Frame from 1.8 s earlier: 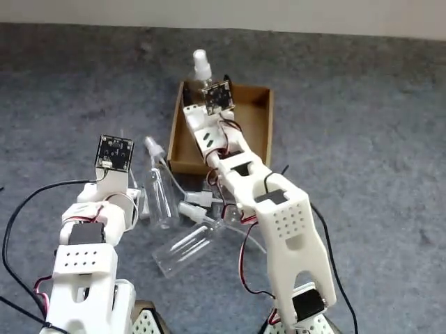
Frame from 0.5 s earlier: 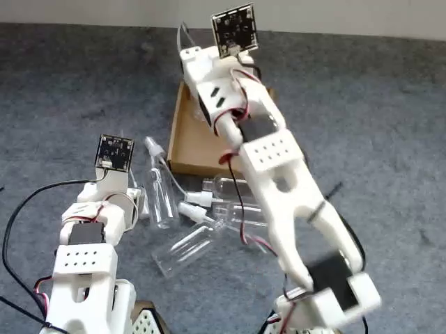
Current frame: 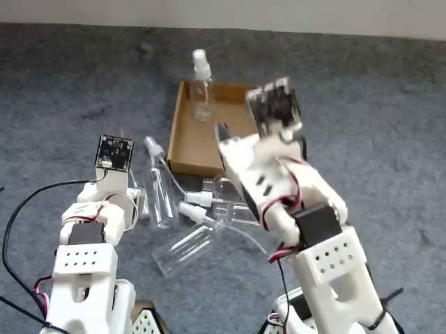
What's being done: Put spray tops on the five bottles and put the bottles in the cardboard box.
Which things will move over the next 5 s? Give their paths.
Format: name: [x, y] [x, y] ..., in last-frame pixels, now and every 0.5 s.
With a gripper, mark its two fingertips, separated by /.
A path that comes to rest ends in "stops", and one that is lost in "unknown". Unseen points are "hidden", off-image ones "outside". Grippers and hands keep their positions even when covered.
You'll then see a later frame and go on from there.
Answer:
clear plastic bottle: [242, 214] [242, 214] [242, 214] [243, 219] [263, 212] [345, 174] [368, 199] hidden hidden hidden hidden
right gripper: [220, 124]/[271, 115] [236, 202]/[263, 181] [240, 226]/[258, 200] [244, 235]/[260, 210] [266, 228]/[283, 206] [338, 194]/[364, 177] [356, 216]/[383, 204] [350, 186]/[378, 177] [344, 182]/[371, 173] [346, 192]/[374, 182] [348, 202]/[376, 189]

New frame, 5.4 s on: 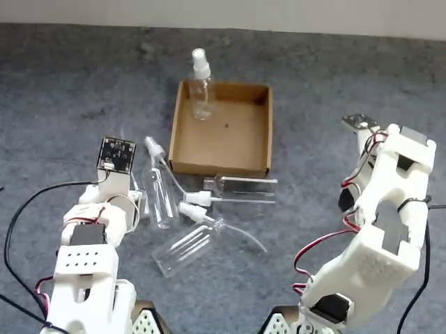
white spray top with tube: [135, 182] [135, 182] [135, 183] [131, 184] [122, 184] [106, 182] [99, 186] [97, 186] [96, 186] [91, 197] [73, 203]
left gripper: [116, 197]/[137, 197] [112, 187]/[134, 188] [110, 175]/[132, 177] [116, 194]/[138, 199] [102, 196]/[120, 207] [72, 187]/[87, 200] [48, 193]/[63, 204] [54, 197]/[70, 195] [59, 200]/[77, 186] [68, 202]/[86, 191] [61, 196]/[78, 201]
right gripper: [343, 209]/[376, 192] [345, 202]/[374, 189] [338, 205]/[365, 190] [337, 212]/[363, 195] stops

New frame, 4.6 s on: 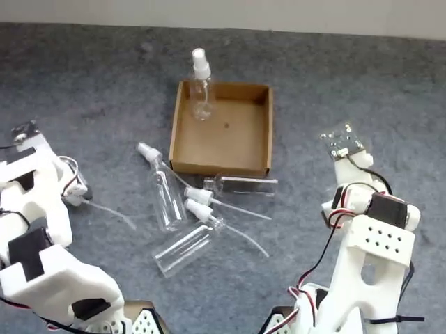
clear plastic bottle: [353, 206] [353, 206] [353, 206] [351, 206] [334, 205] [277, 195] [193, 201] [194, 207] [195, 206] [196, 202] [198, 198]
white spray top with tube: [88, 202] [69, 203] [60, 199] [59, 199] hidden [47, 164] [102, 144] [114, 138] [117, 148] [142, 161] [166, 167]
clear plastic bottle: [167, 197] [167, 197] [167, 197] [167, 197] [167, 197] [167, 197] [167, 197] [156, 200] stops
clear plastic bottle: [189, 247] [189, 247] [189, 247] [189, 247] [189, 247] [189, 247] [189, 247] [187, 269] stops
white spray top with tube: [220, 223] [220, 223] [220, 223] [220, 223] [220, 223] [220, 223] hidden [202, 243] stops
left gripper: [70, 202]/[89, 196] [59, 195]/[75, 202] [51, 189]/[73, 192] [51, 184]/[73, 184] [51, 182]/[66, 184] [38, 153]/[53, 153] [68, 113]/[91, 108] [77, 118]/[100, 108] [80, 127]/[103, 118] [109, 137]/[133, 131] [139, 137]/[161, 135]
right gripper: [337, 215]/[362, 198] [337, 215]/[362, 198] [336, 216]/[362, 198] [334, 216]/[360, 198] [316, 214]/[342, 194] [255, 200]/[279, 177] [173, 196]/[200, 177] [168, 212]/[197, 189] [169, 210]/[197, 187] [171, 207]/[199, 183] [172, 203]/[198, 178]

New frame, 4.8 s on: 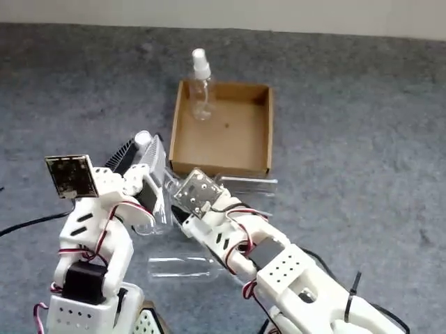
clear plastic bottle: [197, 199] [200, 196] [203, 193] [206, 189] [212, 177] [224, 150] [218, 130] [214, 129] [215, 140] [213, 133] [205, 124]
white spray top with tube: [163, 167] [170, 167] [177, 167] [183, 167] [192, 158] [210, 127] [208, 103] [207, 101] [209, 113] [205, 105] [193, 95]
left gripper: [135, 137]/[158, 134] [144, 137]/[166, 135] [152, 137]/[175, 136] [159, 137]/[182, 137] [158, 141]/[182, 141] [155, 150]/[182, 151] [176, 157]/[201, 164] [186, 159]/[210, 169] [187, 154]/[209, 168] [188, 155]/[212, 171] [187, 158]/[216, 179]
right gripper: [171, 205]/[199, 181] [173, 200]/[198, 173] [174, 194]/[197, 165] [176, 188]/[197, 157] [183, 175]/[207, 148] [197, 142]/[228, 124] [193, 119]/[227, 105] [192, 119]/[228, 108] [195, 132]/[231, 121] [191, 124]/[226, 112] [179, 116]/[215, 100]

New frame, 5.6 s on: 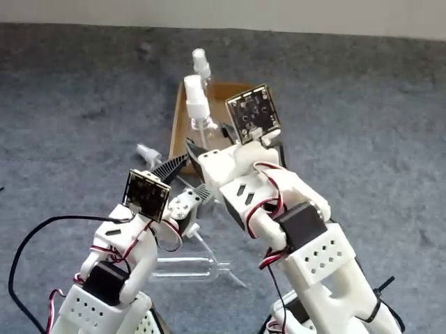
clear plastic bottle: [210, 148] [216, 163] [233, 120] [244, 98] [247, 99] [245, 98] [244, 99] [247, 99] hidden hidden [248, 99]
white spray top with tube: [200, 121] [209, 136] [231, 95] [245, 76] [248, 78] [247, 77] [246, 78] [250, 78] hidden hidden [251, 79]
left gripper: [188, 154]/[216, 181] [191, 154]/[218, 182] [174, 150]/[204, 165] [166, 149]/[196, 157] [168, 159]/[199, 165] [168, 159]/[199, 165] [168, 159]/[199, 165] [171, 160]/[202, 167] stops
right gripper: [187, 138]/[222, 124] [192, 149]/[229, 132] [215, 112]/[248, 102] [231, 93]/[260, 87] [234, 92]/[262, 88] [233, 90]/[261, 86] [232, 90]/[260, 86] [234, 88]/[265, 85] [234, 74]/[268, 70] [235, 55]/[270, 52] [243, 48]/[282, 44]

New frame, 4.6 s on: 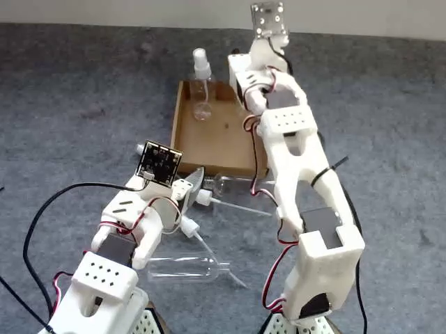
clear plastic bottle: [242, 187] [242, 187] [242, 187] [242, 187] [242, 187] [242, 187] [242, 187] [242, 187] [242, 187] [242, 187] [277, 196]
left gripper: [173, 161]/[203, 168] [173, 161]/[203, 168] [169, 153]/[203, 159] [116, 193]/[142, 198] [111, 216]/[133, 221] stops
right gripper: [235, 49]/[271, 46] [245, 47]/[284, 43] [277, 90]/[314, 88] [280, 181]/[312, 178] [279, 227]/[310, 222] [278, 225]/[309, 221] [274, 218]/[305, 213] [252, 183]/[286, 173] [216, 189]/[247, 178] [216, 190]/[242, 180] [252, 196]/[277, 189]

